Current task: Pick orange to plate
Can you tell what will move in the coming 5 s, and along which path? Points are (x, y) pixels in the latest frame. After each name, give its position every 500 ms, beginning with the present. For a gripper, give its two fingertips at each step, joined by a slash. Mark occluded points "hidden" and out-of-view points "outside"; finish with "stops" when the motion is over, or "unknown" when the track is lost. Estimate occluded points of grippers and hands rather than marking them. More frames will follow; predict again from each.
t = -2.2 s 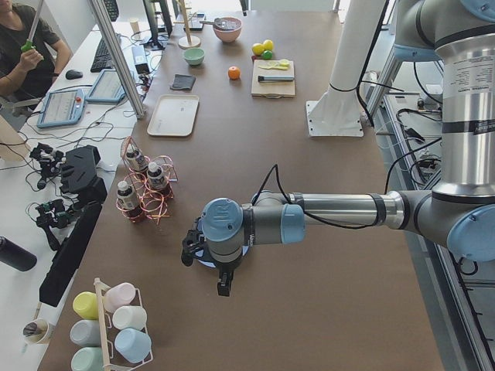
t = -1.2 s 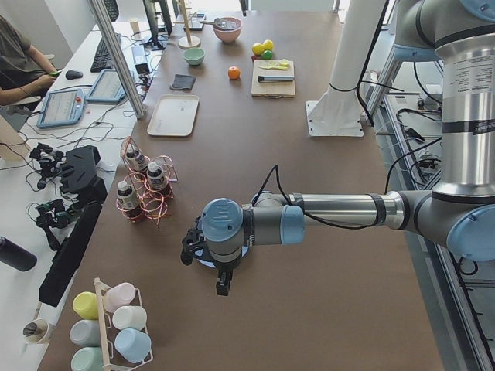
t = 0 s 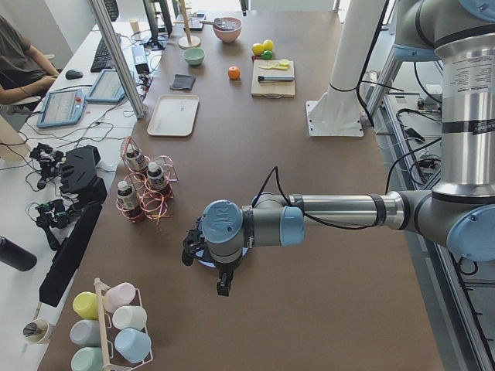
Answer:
blue plate: (220, 240) (220, 240) (220, 240) (220, 240) (220, 240) (220, 240) (220, 240) (220, 238) (221, 224) (229, 185) (237, 146)
left gripper: (223, 295)/(225, 291) (219, 291)/(222, 287) (215, 291)/(218, 286) (210, 292)/(213, 287) (205, 293)/(208, 287) (200, 282)/(203, 276) (202, 278)/(205, 273) (205, 274)/(208, 269) (206, 260)/(209, 255) (219, 211)/(221, 208) (232, 163)/(234, 161)
right gripper: (244, 15)/(245, 14) (244, 15)/(245, 14) (245, 16)/(245, 14) (245, 16)/(246, 15) (245, 17)/(246, 15) (245, 18)/(246, 16) (245, 18)/(246, 17) (245, 19)/(246, 17) (243, 20)/(244, 18) (240, 30)/(241, 28) (238, 40)/(238, 37)

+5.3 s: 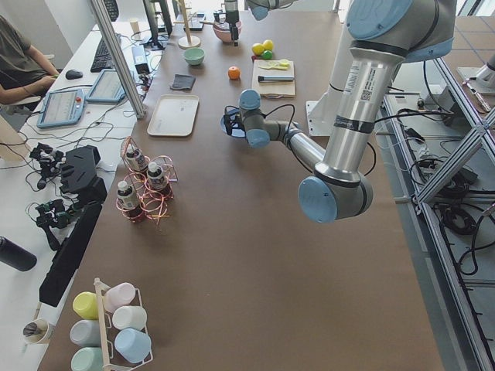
blue plate: (241, 123) (247, 114) stops
orange: (234, 73) (234, 73) (234, 73) (234, 73) (234, 75) (235, 78) (240, 88) (247, 99) (253, 111) stops
left gripper: (241, 134)/(241, 132) (250, 127)/(251, 125) (252, 127)/(253, 125) (254, 128)/(254, 125) (249, 134)/(251, 131) (245, 140)/(247, 137) (241, 145)/(244, 143) (238, 151)/(240, 148) (234, 156)/(236, 154) (225, 180)/(228, 177) (215, 207)/(219, 204)
right gripper: (236, 46)/(236, 43) (235, 60)/(235, 57) (234, 67)/(234, 64) (234, 74)/(234, 70) (234, 77)/(234, 72) (234, 79)/(234, 74) (239, 88)/(239, 82) (244, 97)/(245, 92) (250, 107)/(250, 102) (245, 81)/(246, 77) (239, 48)/(239, 45)

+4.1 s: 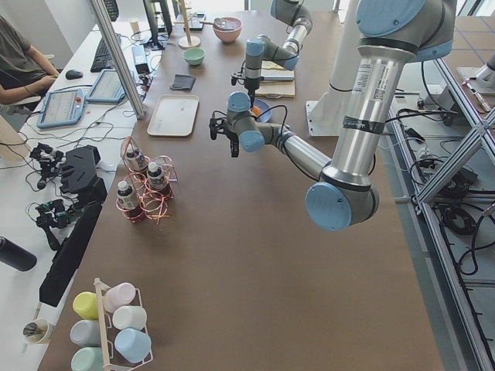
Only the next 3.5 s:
left gripper: (234, 157)/(236, 155) (224, 184)/(227, 182) (214, 211)/(218, 209) (206, 236)/(211, 234) (205, 258)/(211, 255) (206, 273)/(212, 269) (208, 276)/(213, 272) (209, 277)/(214, 274)
right gripper: (251, 108)/(251, 104) (244, 76)/(245, 72) (238, 43)/(238, 40) (234, 20)/(234, 18) outside outside outside outside

